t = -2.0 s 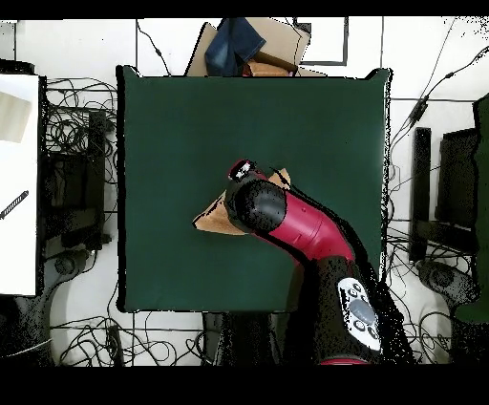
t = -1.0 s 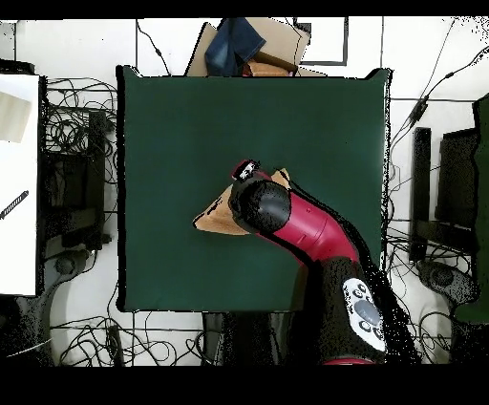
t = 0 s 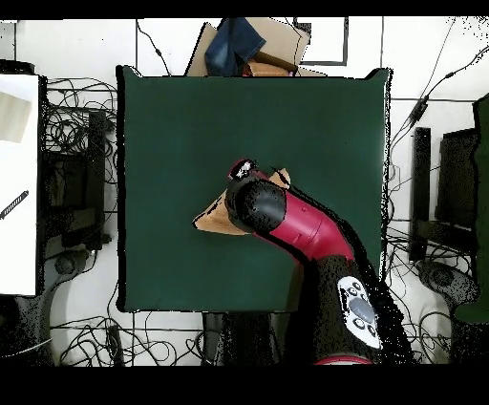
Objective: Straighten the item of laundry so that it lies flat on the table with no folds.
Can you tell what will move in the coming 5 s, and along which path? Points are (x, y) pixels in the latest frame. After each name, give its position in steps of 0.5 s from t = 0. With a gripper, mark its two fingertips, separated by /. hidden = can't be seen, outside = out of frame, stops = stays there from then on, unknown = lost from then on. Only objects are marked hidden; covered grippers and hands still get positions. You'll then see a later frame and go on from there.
gripper: (257, 171)/(257, 171) (246, 170)/(246, 170) (241, 172)/(241, 172) (237, 166)/(237, 166) (251, 155)/(251, 155) (274, 148)/(274, 148) (257, 150)/(257, 150) (251, 156)/(251, 156) (259, 165)/(259, 165) (251, 166)/(251, 166) (249, 167)/(249, 167)

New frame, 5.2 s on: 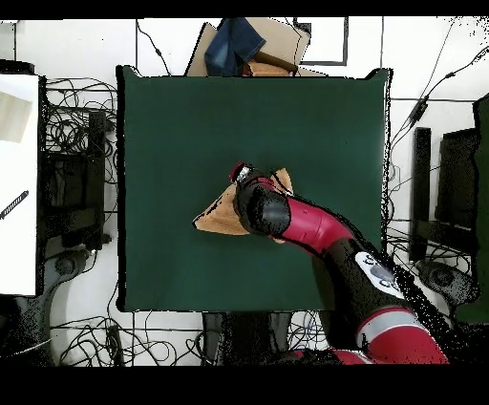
gripper: (249, 167)/(249, 167) (256, 173)/(256, 173) (258, 177)/(258, 177) (257, 175)/(257, 175) (257, 170)/(257, 170) (274, 173)/(274, 173) (278, 174)/(278, 174) (277, 173)/(277, 173) (270, 164)/(270, 164) (270, 157)/(270, 157) (271, 156)/(271, 156)

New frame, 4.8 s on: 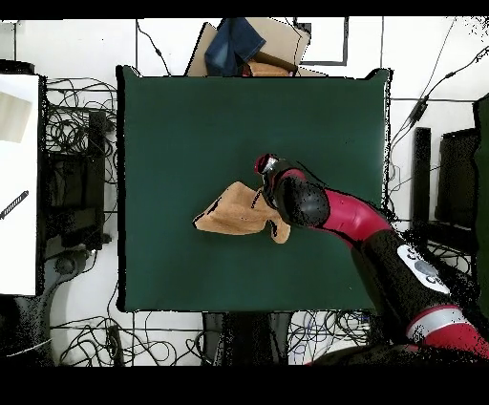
gripper: (271, 156)/(271, 156) (274, 154)/(274, 154) (271, 158)/(271, 158) (265, 159)/(265, 159) (276, 154)/(276, 154) (274, 155)/(274, 155) (245, 157)/(245, 157) (252, 150)/(252, 150) (269, 153)/(269, 153) (270, 160)/(270, 160) (256, 152)/(256, 152)

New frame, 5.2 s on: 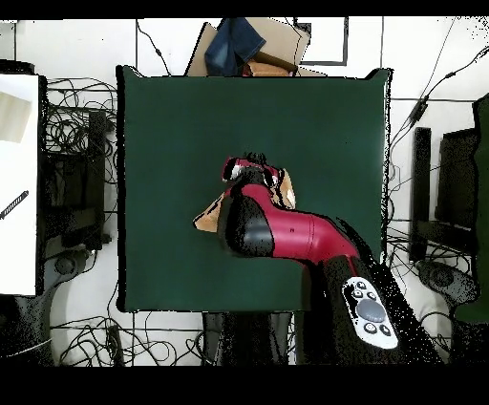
gripper: (254, 152)/(254, 152) (243, 161)/(243, 161) (208, 153)/(208, 153) (212, 142)/(212, 142) (237, 140)/(237, 140) (253, 137)/(253, 137) (252, 143)/(252, 143) (249, 157)/(249, 157) (254, 176)/(254, 176) (260, 190)/(260, 190) (264, 197)/(264, 197)

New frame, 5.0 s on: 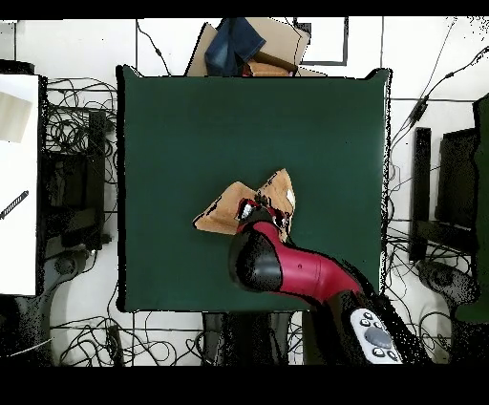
gripper: (264, 197)/(264, 197) (271, 200)/(271, 200) (270, 204)/(270, 204) (255, 200)/(255, 200) (234, 171)/(234, 171) (249, 148)/(249, 148) (266, 163)/(266, 163) (267, 174)/(267, 174) (268, 183)/(268, 183) (275, 189)/(275, 189) (267, 189)/(267, 189)

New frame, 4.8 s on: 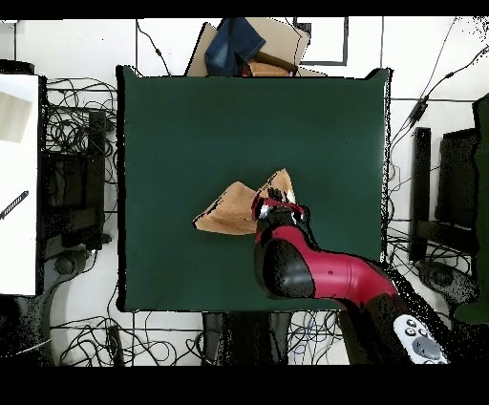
gripper: (275, 189)/(275, 189) (259, 189)/(259, 189) (252, 189)/(252, 189) (256, 185)/(256, 185) (250, 182)/(250, 182) (246, 182)/(246, 182) (246, 181)/(246, 181) (247, 180)/(247, 180) (248, 179)/(248, 179) (247, 185)/(247, 185) (248, 185)/(248, 185)

